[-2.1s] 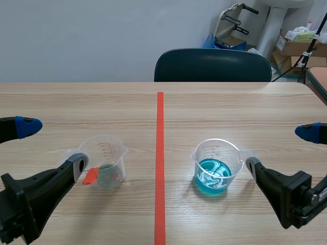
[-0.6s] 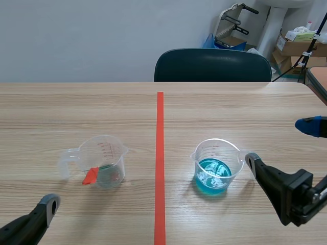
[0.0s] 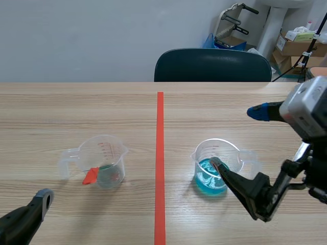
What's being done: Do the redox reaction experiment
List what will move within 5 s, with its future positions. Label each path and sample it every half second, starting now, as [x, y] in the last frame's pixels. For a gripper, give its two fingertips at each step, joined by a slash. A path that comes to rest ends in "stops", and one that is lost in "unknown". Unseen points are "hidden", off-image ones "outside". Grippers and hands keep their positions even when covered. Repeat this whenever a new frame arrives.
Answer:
metal strip with red tab: [99, 171] [99, 171] [99, 171] [99, 166] [99, 161] [98, 157] [82, 132] [76, 94] [75, 74] stops
robot's right gripper: [219, 158]/[255, 115] [159, 164]/[179, 107] [114, 190]/[121, 129] [93, 171]/[99, 127] [100, 147]/[100, 146] [99, 133]/[99, 132] [80, 99]/[81, 98] [70, 40]/[71, 39] [65, 22]/[65, 20] stops

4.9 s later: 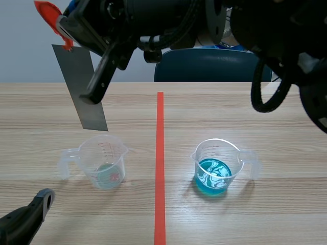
metal strip with red tab: [76, 73] [76, 73] [76, 73] [76, 73] [76, 73] [75, 73] [74, 72] [74, 71] [137, 64] [200, 73] [227, 86]
robot's right gripper: [66, 23]/[67, 22] [66, 23]/[67, 22] [66, 23]/[67, 22] [66, 23]/[67, 22] [66, 23]/[67, 22] [66, 23]/[67, 22] [63, 20]/[64, 18] [63, 20]/[64, 19] [141, 18]/[142, 17] [212, 26]/[213, 25] [246, 44]/[246, 43]

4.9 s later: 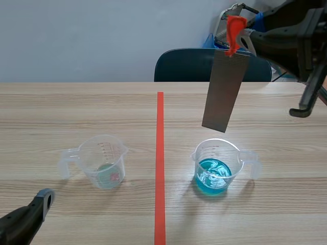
metal strip with red tab: [226, 80] [230, 109] stops
robot's left gripper: outside/[43, 191] outside/[43, 191] outside/[43, 191] outside/[43, 191] outside/[43, 191] outside/[43, 191] outside/[43, 191] outside/[43, 191] outside/[43, 191] outside/[44, 188] [41, 116]/[89, 135]
robot's right gripper: [244, 35]/[245, 34] [247, 67]/[247, 65] stops

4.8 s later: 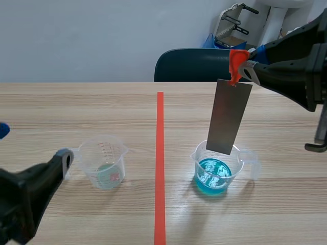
robot's left gripper: [8, 130]/[65, 150] [95, 130]/[110, 137] [153, 141]/[153, 141] [191, 147]/[191, 147] [195, 145]/[195, 145] [173, 144]/[173, 144] [140, 178]/[140, 178] [145, 191]/[150, 198] [131, 170]/[165, 215] [129, 169]/[163, 211] [129, 169]/[163, 212]

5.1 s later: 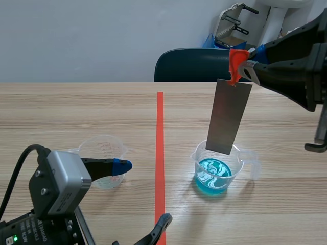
metal strip with red tab: [229, 107] [229, 107] [229, 107] [229, 107] [229, 107] [229, 107] [230, 107] [232, 118] [229, 139] [228, 145] [228, 145]
robot's right gripper: [246, 65]/[247, 64] [246, 65]/[247, 64] [246, 65]/[247, 64] [246, 65]/[247, 64] [246, 65]/[247, 64] [246, 65]/[247, 64] [247, 66]/[247, 65] [251, 77]/[252, 76] [247, 109]/[247, 108] [244, 117]/[245, 116] [243, 118]/[244, 117]

